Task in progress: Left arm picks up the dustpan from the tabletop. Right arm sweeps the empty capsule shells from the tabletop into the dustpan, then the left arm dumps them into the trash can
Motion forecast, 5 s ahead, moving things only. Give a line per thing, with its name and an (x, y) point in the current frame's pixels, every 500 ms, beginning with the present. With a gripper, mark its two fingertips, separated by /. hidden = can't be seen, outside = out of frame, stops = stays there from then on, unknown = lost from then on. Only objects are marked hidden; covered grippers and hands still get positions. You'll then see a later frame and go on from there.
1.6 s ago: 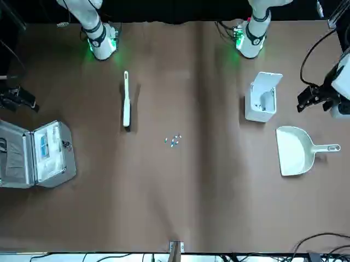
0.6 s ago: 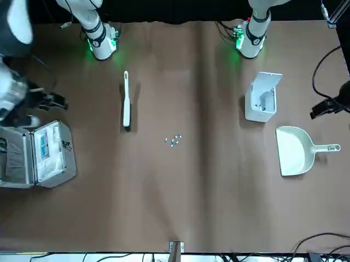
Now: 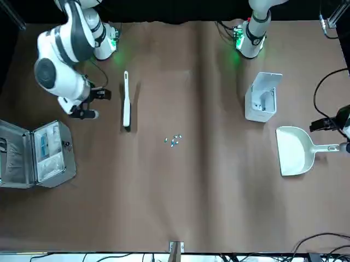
left gripper: (111, 96)/(101, 96) (120, 89)/(110, 90) (129, 83)/(119, 84) (132, 81)/(122, 82) (133, 84)/(123, 84) (134, 87)/(123, 88) (134, 88)/(124, 88) (133, 88)/(124, 89) (131, 89)/(125, 89) stops
right gripper: (311, 130)/(330, 129) (314, 136)/(327, 138) (319, 141)/(325, 147) (335, 134)/(331, 158) (333, 137)/(333, 160) (330, 140)/(332, 162) (326, 139)/(329, 161) (324, 138)/(326, 159) (325, 137)/(326, 156) (325, 141)/(326, 154) (325, 143)/(326, 153)

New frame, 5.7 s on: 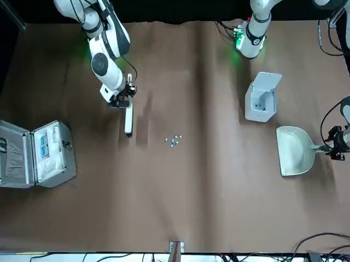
white hand brush: (129, 109) (125, 117) (120, 125) (115, 131) (118, 130) (130, 131) (143, 129) (151, 125) (156, 125) (162, 125) (169, 125)
pale green dustpan: (298, 150) (298, 149) (297, 148) (285, 150) (255, 151) (231, 150) (216, 144) (208, 139) (205, 138) (200, 140) (198, 141)
left gripper: (132, 93)/(127, 93) (129, 102)/(125, 101) (126, 110)/(121, 109) (121, 115)/(116, 114) (123, 114)/(118, 113) (135, 116)/(130, 115) (146, 116)/(141, 116) (153, 111)/(148, 111) (159, 111)/(154, 111) (166, 112)/(161, 111) (173, 112)/(168, 111)
right gripper: (325, 144)/(326, 152) (325, 144)/(326, 151) (325, 146)/(326, 152) (314, 150)/(314, 155) (284, 151)/(284, 156) (255, 146)/(255, 151) (236, 139)/(236, 144) (226, 134)/(226, 139) (223, 134)/(223, 139) (219, 137)/(218, 142) (216, 139)/(216, 144)

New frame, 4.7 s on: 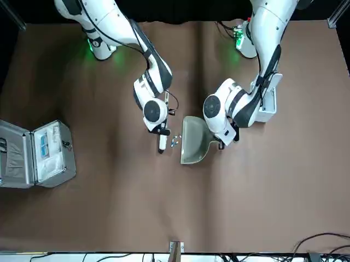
white hand brush: (164, 125) (172, 124) (178, 122) (185, 119) (188, 119) (192, 118) (194, 119) (191, 124) (186, 131) (172, 143) (149, 141)
blue and white capsule shells: (175, 140) (177, 140) (181, 139) (189, 138) (192, 137) (195, 136) (197, 136) (196, 136) (195, 137) (196, 139) (199, 138)
left gripper: (168, 112)/(164, 111) (175, 112)/(170, 111) (181, 110)/(177, 109) (188, 106)/(184, 106) (192, 105)/(187, 105) (195, 104)/(191, 103) (197, 104)/(193, 104) (195, 109)/(191, 108) (191, 116)/(186, 115) (178, 127)/(173, 126) (154, 126)/(148, 125)
right gripper: (217, 138)/(217, 142) (216, 139)/(215, 144) (215, 139)/(215, 144) (215, 139)/(215, 144) (215, 138)/(215, 143) (215, 138)/(215, 143) (215, 138)/(215, 143) (216, 139)/(215, 144) (217, 140)/(216, 145) (220, 141)/(220, 146) (225, 142)/(225, 147)

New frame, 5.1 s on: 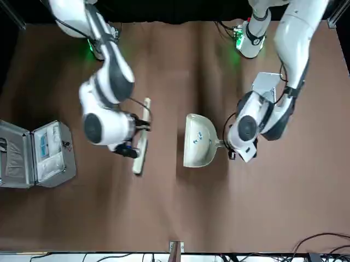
white hand brush: (142, 140) (121, 126) (123, 113) (128, 100) (127, 99) (125, 103) (121, 109) stops
pale green dustpan: (203, 141) (216, 143) (229, 149) (249, 148) (265, 136) (272, 126) (275, 129) (278, 126) (284, 121) stops
blue and white capsule shells: (200, 138) (219, 145) (233, 153) (252, 154) (269, 142) (276, 133) (279, 136) (283, 134) (289, 128) (288, 124) (289, 120)
left gripper: (147, 126)/(142, 124) (124, 112)/(118, 112) (125, 101)/(120, 101) (130, 86)/(125, 86) (129, 85)/(124, 85) (128, 89)/(123, 89) (125, 94)/(120, 94) stops
right gripper: (227, 142)/(226, 147) (243, 147)/(242, 153) (259, 154)/(258, 160) (278, 155)/(276, 161) (295, 147)/(293, 152) (303, 138)/(300, 143) (306, 139)/(304, 144) (311, 135)/(309, 141) (319, 131)/(317, 138) stops

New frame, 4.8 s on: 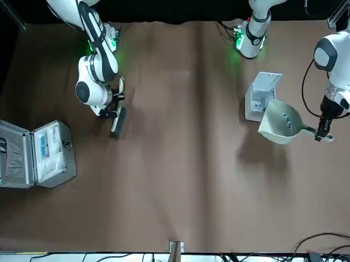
pale green dustpan: (285, 123) (287, 120) (289, 118) (290, 120) (289, 118) (286, 118) (286, 118) (289, 117) (288, 116) (288, 117) (292, 116)
blue and white capsule shells: (288, 122) (290, 118) (291, 116) (286, 113) (282, 109) (279, 109) (279, 109) (282, 109) (282, 109) (279, 110) (281, 109)
left gripper: (123, 97)/(118, 97) (125, 95)/(120, 95) (123, 95)/(118, 95) (125, 97)/(120, 97) (125, 97)/(121, 97) (126, 96)/(121, 96) (128, 96)/(121, 96) (129, 97)/(120, 97) (130, 97)/(120, 97) (130, 97)/(119, 97) (124, 100)/(113, 100)
right gripper: (320, 133)/(318, 140) (324, 129)/(322, 137) (326, 125)/(325, 133) (326, 123)/(325, 131) (326, 120)/(325, 128) (323, 119)/(322, 127) (322, 118)/(321, 127) (325, 116)/(325, 125) (325, 115)/(324, 123) (325, 115)/(324, 123) (329, 112)/(329, 121)

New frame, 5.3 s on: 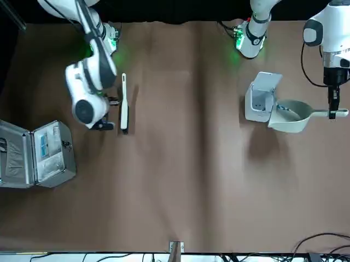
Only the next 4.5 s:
pale green dustpan: (295, 116) (293, 116) (291, 115) (290, 114) (291, 112) (293, 110) stops
left gripper: (120, 102)/(108, 102) (94, 108)/(80, 108) (68, 114)/(50, 114) (45, 107)/(22, 107) (35, 91)/(10, 93) (41, 91)/(16, 93) (40, 94)/(15, 95) (41, 97)/(16, 98) stops
right gripper: (332, 110)/(332, 119) (330, 110)/(330, 119) (328, 109)/(328, 118) (327, 107)/(327, 116) (328, 105)/(328, 113) (329, 102)/(329, 110) (328, 99)/(329, 108) stops

